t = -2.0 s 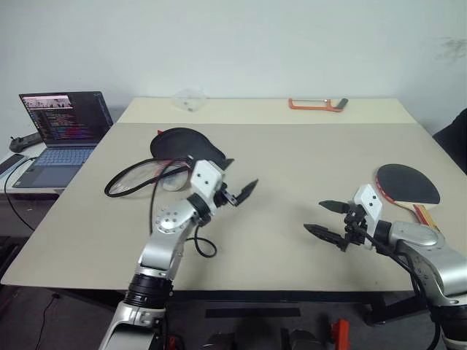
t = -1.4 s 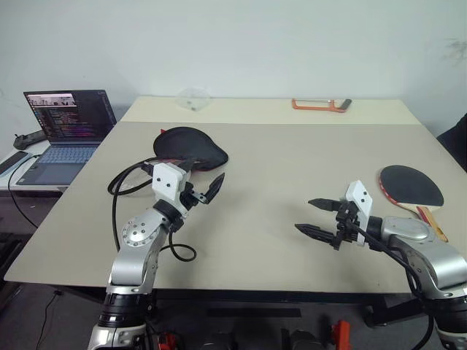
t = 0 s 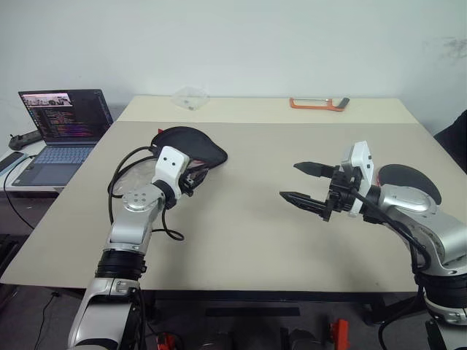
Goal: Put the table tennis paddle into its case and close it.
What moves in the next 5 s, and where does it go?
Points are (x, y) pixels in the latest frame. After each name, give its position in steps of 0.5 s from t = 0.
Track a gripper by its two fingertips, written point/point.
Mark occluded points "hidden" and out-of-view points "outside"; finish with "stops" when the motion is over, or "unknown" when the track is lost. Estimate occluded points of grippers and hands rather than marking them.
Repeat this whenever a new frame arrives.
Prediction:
black and red paddle case: (171, 160) (200, 158) (255, 173) (254, 176) (254, 176) (255, 176) (250, 176) (245, 174) (244, 165) (264, 180) (266, 184)
table tennis paddle: (412, 195) (416, 197) (412, 195) (407, 192) (407, 193) (407, 193) (401, 189) (395, 186) (392, 185) stops
blue and white plush zipper charm: hidden hidden (211, 165) (213, 162) (213, 161) (213, 162) (207, 163) (202, 165) (198, 164) (217, 155) (220, 157)
left gripper: (204, 166)/(209, 169) (230, 172)/(234, 176) (266, 202)/(268, 207) (252, 209)/(255, 222) (243, 190)/(252, 220) (221, 175)/(236, 200) (209, 158)/(225, 178) (216, 158)/(232, 178) (222, 158)/(237, 180) (231, 163)/(245, 187) (237, 169)/(250, 193)
right gripper: (293, 166)/(279, 192) (297, 160)/(281, 186) (307, 159)/(291, 188) (318, 168)/(299, 192) (317, 159)/(297, 179) (320, 148)/(298, 160) (306, 162)/(289, 175) (292, 169)/(283, 180) (287, 166)/(285, 170) (306, 186)/(305, 190) (314, 185)/(313, 189)

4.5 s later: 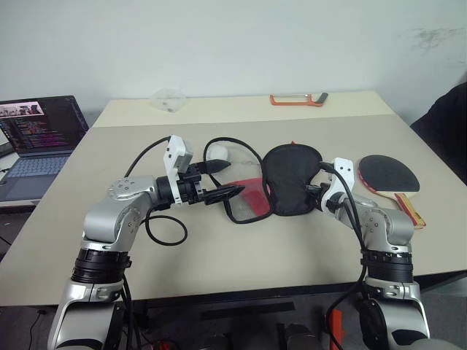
black and red paddle case: (264, 180) (266, 184) (272, 185) (281, 185) (277, 186) (275, 186) (273, 186) (279, 184) stops
table tennis paddle: (391, 184) (391, 184) (396, 187) (406, 192) (401, 190) (392, 185) (382, 178) (312, 149) (307, 168) (307, 176) (307, 177)
blue and white plush zipper charm: (217, 155) (220, 157) (224, 156) (234, 156) (231, 159) (229, 160) (226, 160) (230, 156) stops
left gripper: (231, 163)/(245, 187) (237, 169)/(250, 193) (238, 169)/(251, 195) (271, 186)/(279, 219) (296, 179)/(303, 216) (287, 176)/(295, 212) (265, 174)/(272, 206) (245, 174)/(257, 203) (241, 168)/(254, 197) (240, 167)/(252, 196) (225, 173)/(236, 194)
right gripper: (306, 186)/(305, 190) (314, 185)/(313, 189) (340, 167)/(324, 184) (411, 167)/(387, 184) (418, 200)/(392, 203) (407, 203)/(388, 203) (394, 195)/(382, 198) (326, 169)/(315, 174) (319, 187)/(310, 191) (318, 192)/(308, 197) (324, 184)/(307, 197)

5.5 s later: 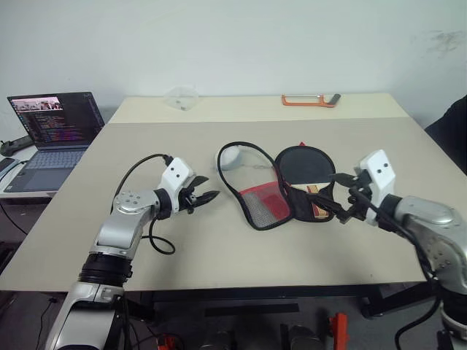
black and red paddle case: (278, 184) (291, 184) (307, 183) (312, 182) (310, 182) (303, 182) (290, 184) (277, 186) (253, 206) (263, 227) (266, 232)
table tennis paddle: (307, 178) (310, 178) (313, 179) (313, 178) (310, 178) (303, 179) (291, 181) (278, 184) (253, 203) (263, 223) (264, 227)
blue and white plush zipper charm: (229, 157) (231, 156) (234, 155) (234, 155) (232, 155) (228, 156) (223, 158) (218, 160) (219, 159) (223, 166) (224, 170)
left gripper: (209, 179)/(220, 192) (240, 176)/(245, 182) (285, 166)/(288, 170) (286, 163)/(288, 166) (251, 165)/(252, 169) (236, 170)/(237, 174) (233, 181)/(233, 185) (229, 192)/(230, 196) (233, 209)/(233, 212) (232, 241)/(231, 244) (233, 241)/(232, 246)
right gripper: (329, 176)/(306, 196) (341, 172)/(318, 195) (357, 169)/(334, 191) (359, 170)/(337, 190) (345, 173)/(324, 190) (330, 178)/(313, 193) (308, 187)/(297, 197) (285, 196)/(281, 201) (271, 220)/(268, 225) (272, 246)/(269, 251) (277, 251)/(274, 256)

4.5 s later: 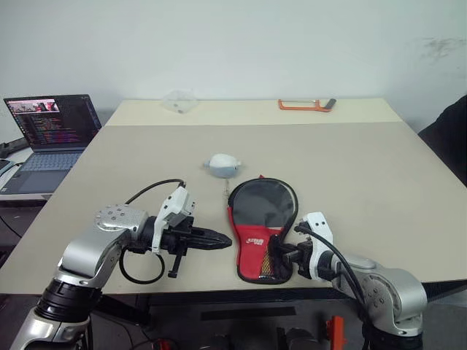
blue and white plush zipper charm: (223, 166) (224, 170) (223, 170) (222, 170) (224, 169) (223, 169) (224, 171) (229, 172) (249, 165) (273, 162) hidden
left gripper: (232, 241)/(231, 244) (233, 241)/(232, 246) (232, 229)/(232, 233) (233, 216)/(233, 220) (222, 185)/(230, 192) (210, 149)/(231, 160) (213, 158)/(231, 166) (224, 168)/(235, 174) (247, 162)/(255, 168) (273, 160)/(279, 165) (290, 159)/(294, 164)
right gripper: (272, 246)/(269, 251) (277, 251)/(274, 256) (281, 226)/(271, 236) (286, 195)/(267, 211) (271, 194)/(252, 210) (264, 198)/(247, 213) (262, 195)/(244, 209) (261, 192)/(243, 205) (258, 201)/(244, 215) (255, 210)/(244, 224) (252, 212)/(240, 225)

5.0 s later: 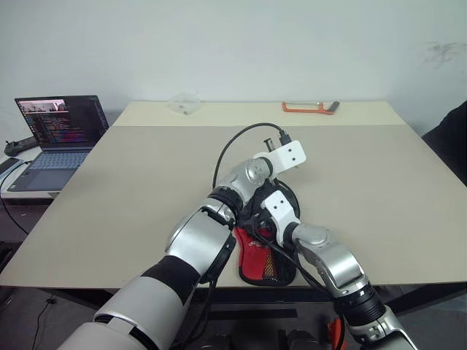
left gripper: (290, 159)/(294, 164) (258, 149)/(263, 155) (282, 154)/(285, 161) (305, 159)/(308, 166) (300, 150)/(308, 168) (266, 137)/(282, 153) (233, 124)/(255, 137) (252, 160)/(268, 180) (253, 190)/(268, 212) (258, 190)/(270, 214) (261, 193)/(272, 217)
right gripper: (252, 212)/(240, 225) (252, 214)/(240, 227) (252, 214)/(240, 227) (252, 214)/(241, 227) (255, 212)/(242, 225) (261, 205)/(244, 220) (267, 198)/(247, 215) (301, 175)/(280, 194) (317, 153)/(297, 167) (294, 153)/(284, 168) (293, 157)/(289, 168)

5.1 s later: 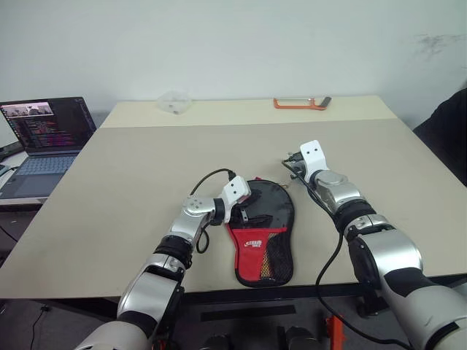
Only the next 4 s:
black and red paddle case: (260, 232) (262, 234) (265, 236) (272, 238) (282, 239) (283, 241) (281, 241) (277, 240) (275, 239)
table tennis paddle: (260, 227) (262, 229) (265, 231) (272, 233) (282, 234) (283, 236) (281, 236) (277, 235) (275, 233)
blue and white plush zipper charm: (301, 168) (310, 180) (322, 214) (332, 258) (334, 302) (333, 310) (324, 266) (310, 302) (301, 345)
left gripper: (261, 193)/(272, 217) (266, 201)/(275, 226) (270, 208)/(278, 233) (275, 210)/(284, 235) (286, 211)/(294, 237) (290, 211)/(298, 238) (287, 210)/(295, 236) (275, 203)/(285, 228) (261, 195)/(274, 218)
right gripper: (293, 158)/(290, 168) (302, 170)/(299, 182) (317, 203)/(313, 216) (331, 246)/(323, 258) (338, 291)/(323, 302) (335, 297)/(319, 313) (323, 248)/(307, 272) (315, 226)/(300, 251) (314, 195)/(298, 217)

